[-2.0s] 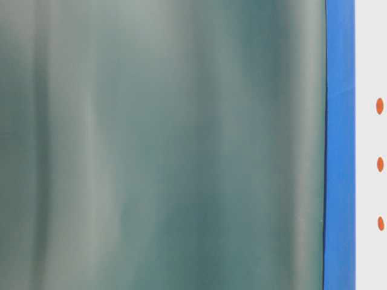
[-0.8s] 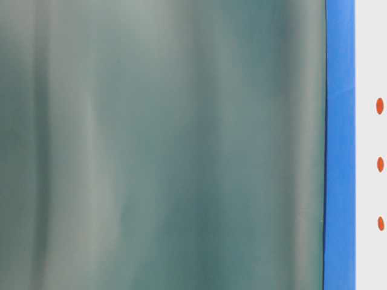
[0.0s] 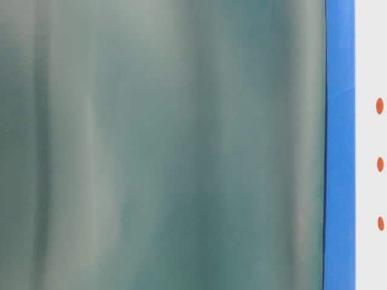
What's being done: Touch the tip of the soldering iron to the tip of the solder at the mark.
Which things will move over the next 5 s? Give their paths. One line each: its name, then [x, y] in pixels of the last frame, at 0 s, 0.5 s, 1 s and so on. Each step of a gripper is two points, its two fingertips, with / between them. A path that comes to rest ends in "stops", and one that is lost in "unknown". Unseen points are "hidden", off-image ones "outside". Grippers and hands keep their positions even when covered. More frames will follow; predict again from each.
yellow solder wire: hidden hidden hidden hidden hidden hidden hidden [326, 231] [335, 237] [355, 253] [381, 258]
robot's left gripper: outside outside outside outside outside outside [308, 257]/[309, 258] [298, 237]/[300, 238] [305, 252]/[306, 253] [313, 276]/[315, 278] [342, 285]/[344, 286]
robot's right gripper: outside outside outside outside outside [352, 1]/[349, 6] [306, 39]/[304, 39] [302, 40]/[300, 41] [301, 41]/[299, 41] [303, 41]/[301, 41] [302, 47]/[300, 47]

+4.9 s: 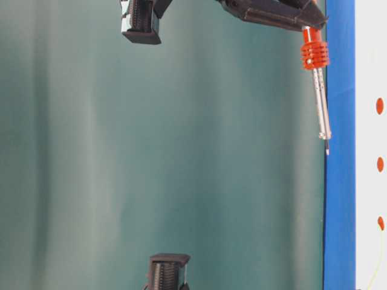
red soldering iron: [316, 64] [326, 84] [336, 105] [347, 115] [349, 118] [349, 118] [349, 118] [349, 118] [349, 118] [348, 117] [337, 97]
yellow solder wire: [380, 258] [382, 258] [383, 259] [383, 259] [383, 259] [383, 259] [383, 259] [383, 259] [371, 260] [349, 266] [346, 271]
robot's left gripper: [340, 284]/[342, 286] [343, 286]/[346, 287] [343, 286]/[346, 287] [343, 286]/[346, 287] [344, 286]/[346, 287] [344, 286]/[347, 287] [345, 286]/[347, 288] [345, 286]/[347, 288] [342, 287]/[344, 288] outside outside
robot's right gripper: [303, 43]/[301, 44] [304, 57]/[302, 58] [322, 104]/[319, 104] [332, 117]/[330, 116] [334, 119]/[331, 118] [334, 118]/[331, 118] [334, 118]/[331, 118] [334, 118]/[331, 118] [333, 119]/[331, 118] [333, 119]/[331, 118] [317, 96]/[315, 95]

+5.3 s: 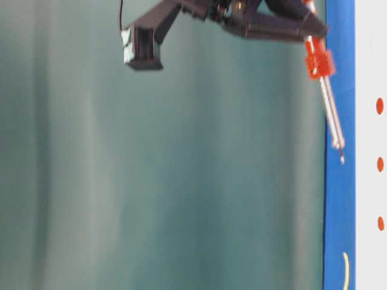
red soldering iron: [322, 69] [321, 64] [325, 64] [332, 64] [342, 63] [355, 68] stops
yellow solder wire: [347, 271] [353, 257] [360, 236] [367, 228] [371, 227] stops
robot's left gripper: outside [312, 289]/outside [331, 232]/[333, 233] [344, 220]/[346, 220] stops
robot's right gripper: [306, 51]/[304, 52] [306, 45]/[304, 46] [312, 45]/[310, 45] [314, 47]/[312, 47] [326, 47]/[324, 47] [340, 57]/[338, 57] stops

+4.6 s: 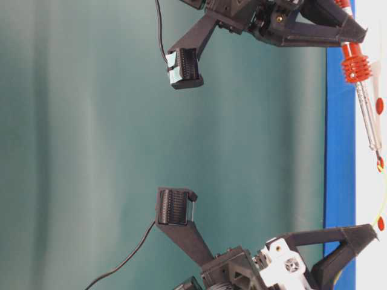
red soldering iron: [357, 69] [357, 69] [357, 69] [358, 68] [351, 67] [340, 60] [335, 45] [335, 39] [338, 39] [343, 39] [355, 38]
yellow solder wire: [371, 227] [372, 228] [373, 230] [367, 240] [359, 250] [355, 248] [349, 240] [342, 221] [334, 197] [342, 201] [345, 203]
robot's left gripper: [345, 221]/[348, 221] [345, 221]/[347, 221] [346, 221]/[348, 221] [326, 248]/[328, 249] [317, 281]/[319, 283] [316, 279]/[318, 281] [316, 278]/[317, 280] [308, 205]/[309, 205] [335, 152]/[337, 151] [345, 158]/[347, 157] [347, 160]/[349, 159]
robot's right gripper: [342, 58]/[339, 58] [341, 58]/[338, 58] [342, 57]/[339, 57] [342, 56]/[339, 56] [343, 56]/[340, 56] [315, 26]/[312, 27] outside outside outside outside outside

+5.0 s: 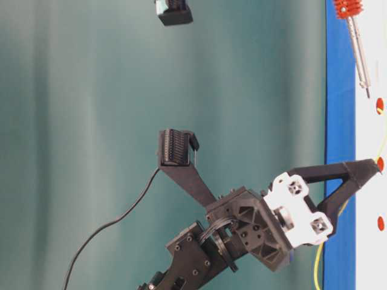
red soldering iron: [355, 37] [359, 39] [363, 41] [363, 41] [363, 41] [363, 41] [363, 41] [363, 41] [332, 40] [303, 40] [331, 46]
yellow solder wire: [345, 203] [345, 203] [345, 203] [345, 203] [345, 203] [340, 204] [330, 205] [322, 214] [323, 225] [324, 230] hidden
robot's left gripper: [347, 160]/[349, 159] [347, 161]/[350, 159] [347, 161]/[350, 159] [347, 161]/[350, 159] [347, 161]/[350, 159] [347, 161]/[350, 159] [344, 162]/[346, 161] [299, 212]/[301, 212] [303, 227]/[304, 228] [297, 236]/[298, 237] outside
robot's right gripper: outside [341, 2]/[338, 3] [343, 1]/[340, 2] [343, 1]/[340, 2] [343, 1]/[340, 2] [343, 1]/[340, 3] [343, 1]/[340, 2] [343, 1]/[340, 2] outside outside outside

